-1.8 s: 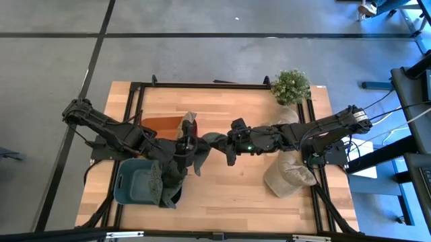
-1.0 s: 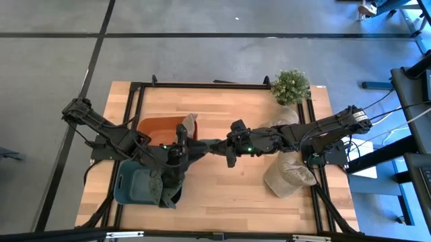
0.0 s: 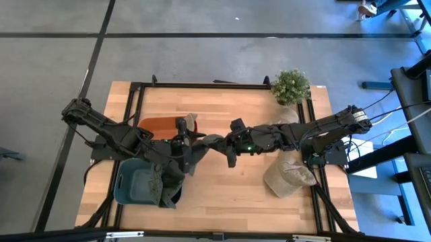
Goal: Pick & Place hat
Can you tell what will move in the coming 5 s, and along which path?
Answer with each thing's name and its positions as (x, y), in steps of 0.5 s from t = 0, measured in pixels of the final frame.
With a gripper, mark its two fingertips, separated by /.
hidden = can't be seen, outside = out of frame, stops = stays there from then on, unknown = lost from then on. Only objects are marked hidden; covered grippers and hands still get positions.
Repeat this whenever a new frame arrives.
dark green cap: (202, 150) (202, 150) (203, 150) (203, 150) (185, 152) (164, 160) (154, 175) (151, 181) (150, 181) (147, 181) (142, 179)
robot's left gripper: (206, 135)/(206, 145) (207, 139)/(207, 147) (207, 144)/(207, 144) (206, 142)/(206, 142) (183, 143)/(183, 144) (157, 147)/(157, 147) (150, 161)/(150, 161) (150, 176)/(150, 176) (153, 173)/(153, 173) (153, 162)/(153, 162) (144, 151)/(144, 151)
robot's right gripper: (209, 146)/(209, 146) (209, 147)/(209, 146) (209, 147)/(209, 146) (211, 146)/(211, 141) (225, 134)/(226, 124) (225, 133)/(228, 124) (225, 128)/(228, 120) (225, 126)/(228, 117) (225, 124)/(228, 116) stops

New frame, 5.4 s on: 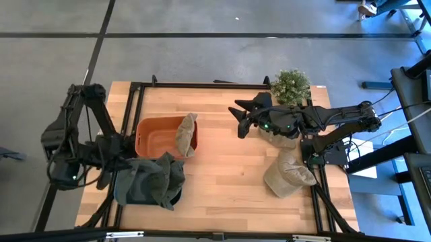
dark green cap: (139, 178) (141, 178) (144, 178) (147, 178) (149, 180) stops
robot's left gripper: (132, 166)/(132, 166) (135, 169)/(135, 169) (144, 166)/(145, 167) (151, 160)/(154, 165) (159, 168)/(161, 174) (173, 159)/(175, 168) (187, 139)/(189, 148) (193, 131)/(194, 141) stops
robot's right gripper: (229, 108)/(235, 102) (229, 108)/(235, 102) (229, 108)/(235, 102) (227, 114)/(232, 107) (228, 116)/(233, 108) (234, 125)/(239, 118) (266, 135)/(274, 131) (258, 140)/(266, 137) (242, 139)/(250, 136) (234, 142)/(241, 139) (254, 143)/(261, 143)

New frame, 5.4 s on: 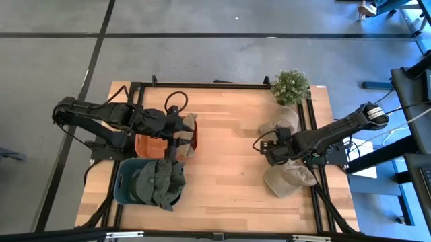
beige cap: (280, 128) (280, 128) (280, 128) (280, 128) (279, 127) (272, 128) (245, 134) (229, 133) (224, 133) (221, 133) (220, 133)
robot's left gripper: (193, 132)/(193, 142) (194, 127)/(194, 137) (194, 127)/(194, 136) (194, 127)/(194, 137) (194, 127)/(194, 136) (194, 128)/(195, 137) (196, 131)/(195, 141) (217, 139)/(215, 150) (219, 138)/(219, 149) (219, 130)/(221, 140) (222, 137)/(222, 139)
robot's right gripper: (267, 148)/(274, 148) (279, 148)/(287, 148) (283, 144)/(291, 146) (279, 142)/(286, 144) (281, 145)/(285, 146) (272, 143)/(272, 143) (253, 131)/(253, 131) (239, 131)/(239, 130) (233, 135)/(233, 135) (229, 134)/(229, 134) (228, 134)/(229, 134)

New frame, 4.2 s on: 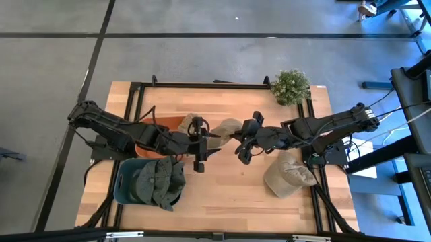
beige cap: (223, 133) (220, 133) (217, 134) (197, 127) (177, 114) (172, 116) (167, 119) (175, 123) (179, 126) stops
robot's left gripper: (221, 137)/(221, 148) (220, 131)/(222, 139) (221, 137)/(221, 138) (194, 116)/(194, 117) (165, 103)/(165, 104) (159, 97)/(159, 98) (162, 107)/(162, 108) (168, 113)/(169, 114) (180, 122)/(182, 123) (183, 118)/(189, 124) (184, 120)/(188, 129)
robot's right gripper: (231, 135)/(231, 135) (229, 134)/(229, 134) (227, 137)/(229, 133) (233, 126)/(238, 113) (235, 127)/(241, 113) (238, 128)/(244, 116) (237, 125)/(244, 113) (235, 126)/(242, 114) (235, 127)/(242, 115) (236, 127)/(243, 115) (250, 144)/(260, 138)

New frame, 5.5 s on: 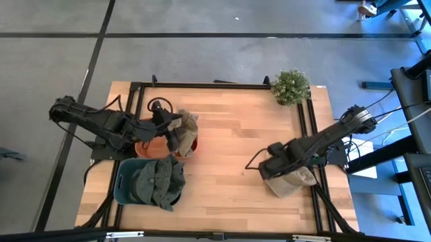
beige cap: (288, 174) (287, 176) (261, 170) (253, 167) (251, 167) (251, 167) (245, 172) (239, 178) (231, 179) (220, 173) (209, 168)
robot's left gripper: (184, 116)/(188, 125) (185, 115)/(190, 123) (189, 119)/(193, 128) (192, 118)/(196, 127) (201, 123)/(204, 131) (207, 131)/(209, 140) (208, 129)/(211, 137) (212, 131)/(213, 140) (213, 138)/(211, 146) (213, 140)/(211, 148) (212, 145)/(208, 153)
robot's right gripper: (270, 173)/(282, 169) (279, 182)/(291, 180) (251, 177)/(260, 176) (243, 173)/(252, 171) (268, 188)/(278, 187) (261, 183)/(270, 180) (263, 179)/(263, 179) (266, 177)/(266, 177) (245, 185)/(245, 185) (233, 171)/(233, 171) (222, 163)/(222, 163)

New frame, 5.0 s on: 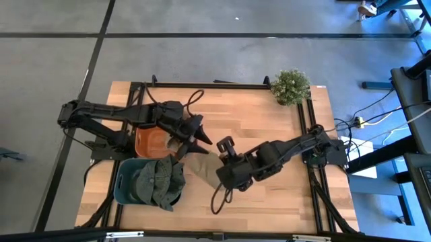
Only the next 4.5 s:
beige cap: (209, 168) (205, 163) (205, 162) (206, 164) (202, 163) (186, 155) (168, 145) (163, 139) (160, 136) (153, 137)
robot's left gripper: (212, 145)/(208, 153) (211, 149)/(207, 157) (209, 150)/(206, 157) (209, 152)/(207, 155) (205, 153)/(204, 155) (181, 145)/(179, 147) (153, 134)/(152, 136) (155, 127)/(153, 128) (150, 127)/(149, 129) (134, 124)/(132, 126)
robot's right gripper: (222, 163)/(222, 163) (220, 155)/(219, 154) (220, 155)/(220, 154) (220, 155)/(219, 155) (222, 164)/(220, 156) (232, 153)/(232, 143) (232, 153)/(233, 143) (231, 153)/(231, 143) (230, 150)/(230, 140) (227, 138)/(229, 129)

